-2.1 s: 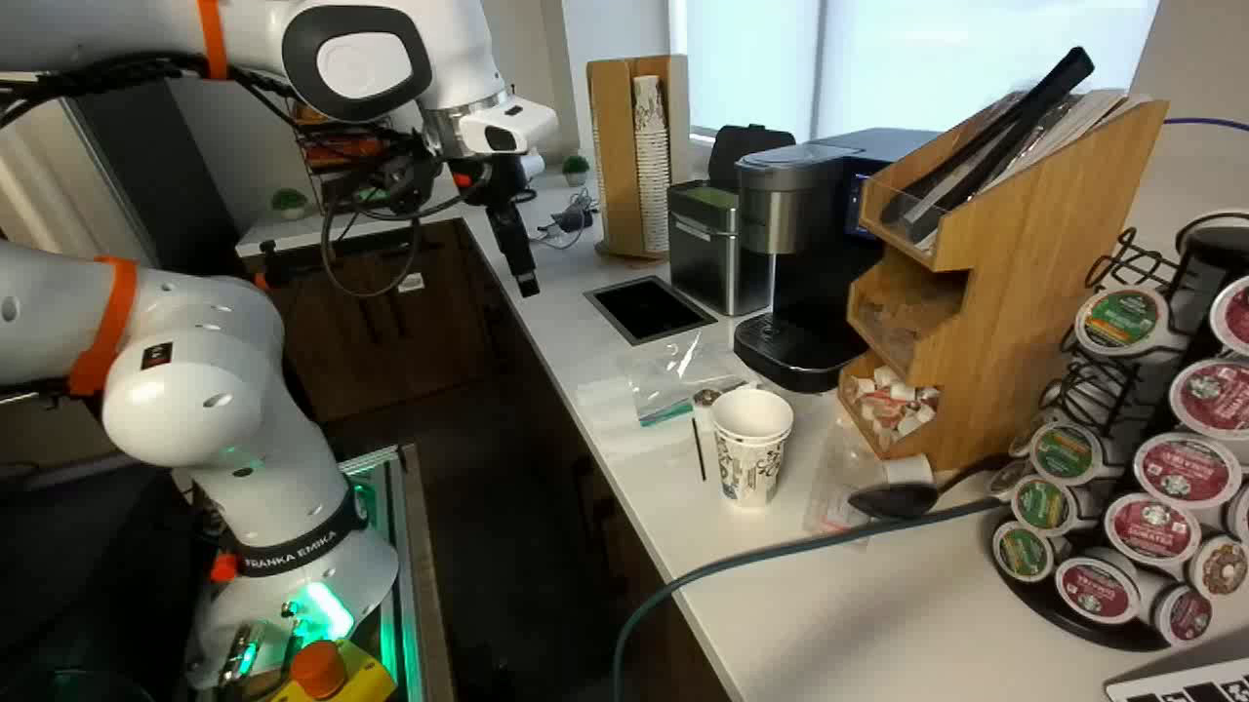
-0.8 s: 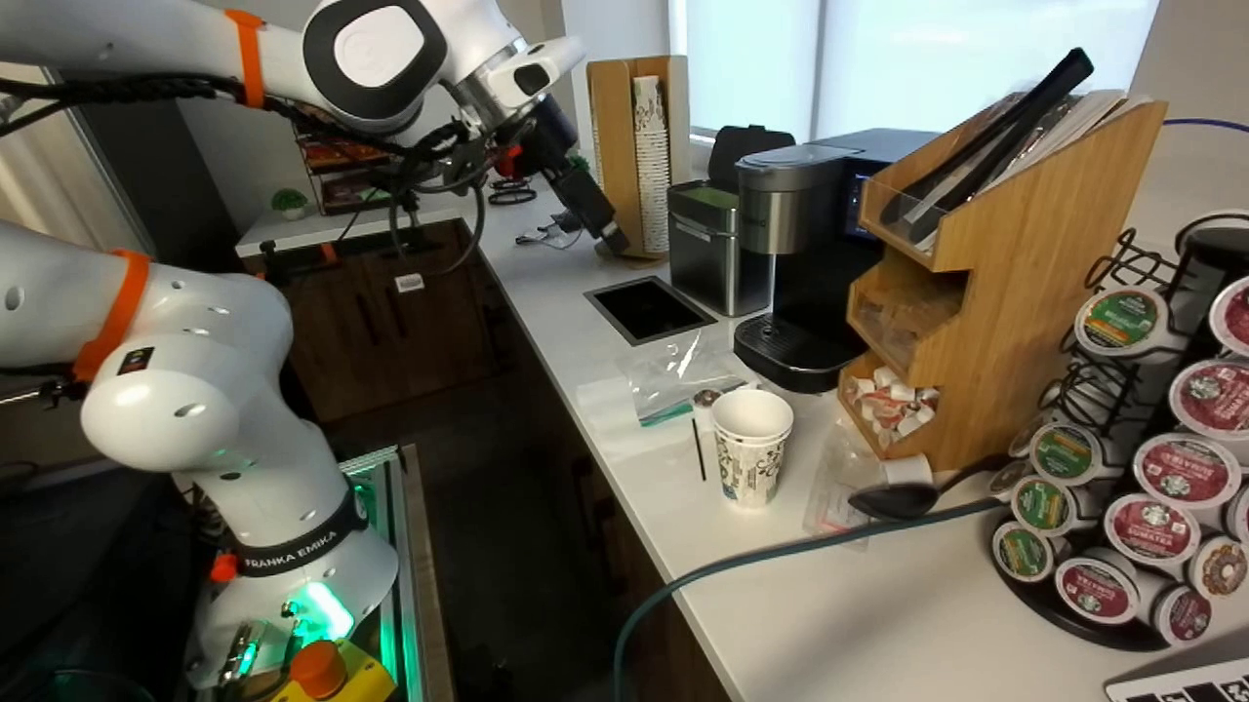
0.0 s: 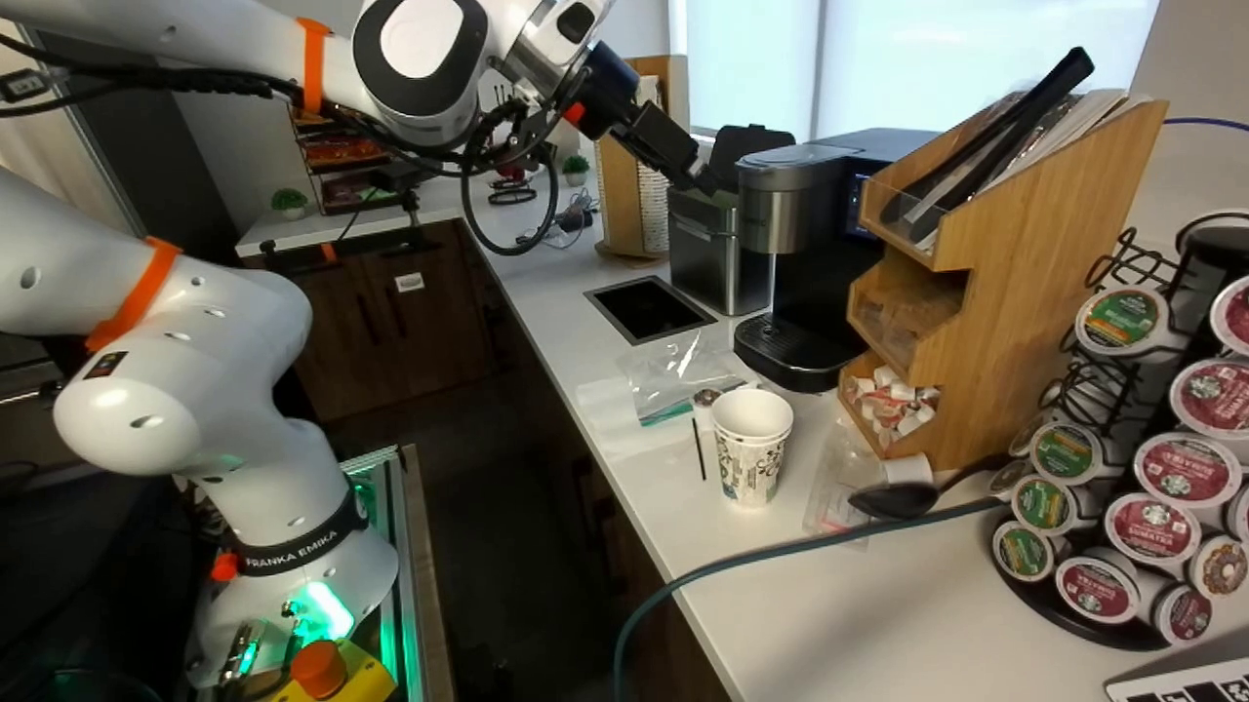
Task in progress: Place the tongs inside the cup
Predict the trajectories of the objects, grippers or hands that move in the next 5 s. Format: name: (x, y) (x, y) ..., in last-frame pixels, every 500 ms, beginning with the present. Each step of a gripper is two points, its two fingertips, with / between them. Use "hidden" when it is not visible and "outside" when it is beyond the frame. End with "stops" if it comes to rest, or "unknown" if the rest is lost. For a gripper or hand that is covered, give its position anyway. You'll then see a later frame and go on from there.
gripper: (715, 191)/(690, 187) (814, 85)/(779, 107) (892, 63)/(856, 89) (922, 67)/(882, 66) (973, 94)/(928, 73) (973, 125)/(929, 100) (990, 152)/(942, 127) (994, 150)/(945, 128) (994, 170)/(945, 148) (995, 182)/(953, 163) (980, 168)/(963, 163)

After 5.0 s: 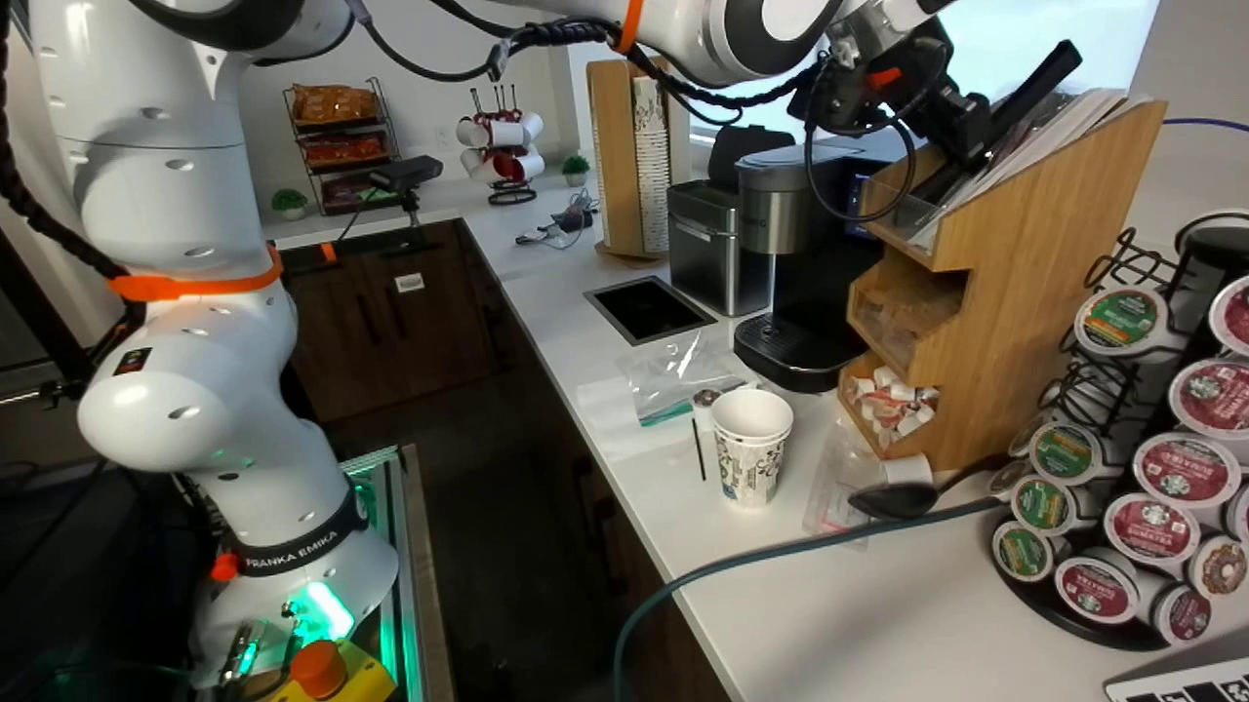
black tongs: (982, 138) (960, 83) (865, 61) (766, 58) (751, 68) (758, 95) (776, 161) (790, 174) (821, 213) (815, 290) (806, 303)
gripper: (980, 168)/(963, 163) (980, 98)/(967, 97) (885, 60)/(874, 58) (775, 62)/(766, 60) (771, 65)/(763, 63) (769, 115)/(762, 113) (776, 205)/(771, 201) (791, 197)/(785, 194) (832, 245)/(826, 244) (818, 317)/(812, 314) (810, 329)/(804, 327)

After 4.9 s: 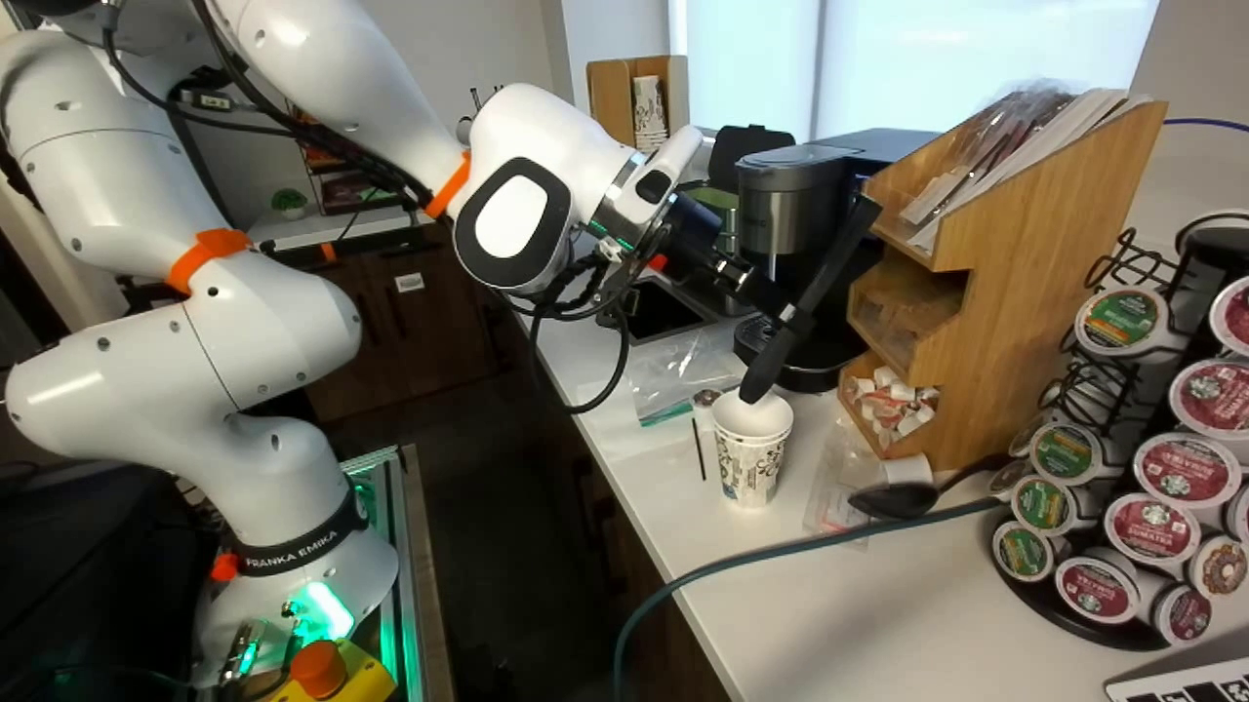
black tongs: (806, 308) (806, 290) (807, 301) (807, 314) (807, 323) (803, 299) (798, 311) (795, 317) (793, 320) (791, 322) (780, 337)
gripper: (809, 330)/(803, 328) (810, 313)/(804, 311) (803, 312)/(797, 309) (806, 349)/(801, 345) (811, 344)/(807, 340) (811, 316)/(808, 314) (802, 330)/(801, 328) (802, 332)/(801, 330) (804, 328)/(803, 327) (797, 338)/(796, 336) (783, 356)/(783, 353)

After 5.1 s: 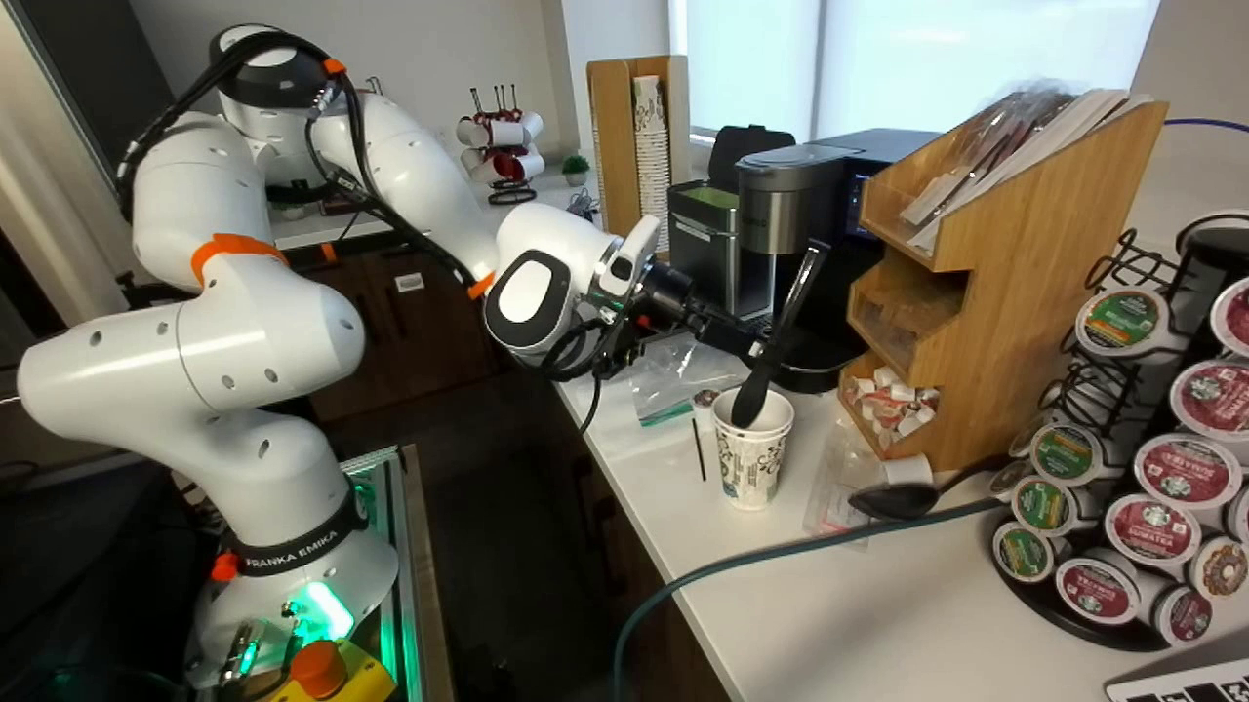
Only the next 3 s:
black tongs: (777, 341) (775, 351) (773, 361) (767, 365) (771, 376) (789, 383) (804, 384)
patterned white paper cup: (751, 447) (751, 447) (751, 447) (743, 446) (742, 444) (758, 439) (775, 435)
gripper: (781, 360)/(780, 357) (781, 379)/(780, 376) (775, 387)/(776, 384) (766, 393)/(769, 388) (750, 391)/(758, 382) (745, 377)/(751, 371) (741, 345)/(745, 346)

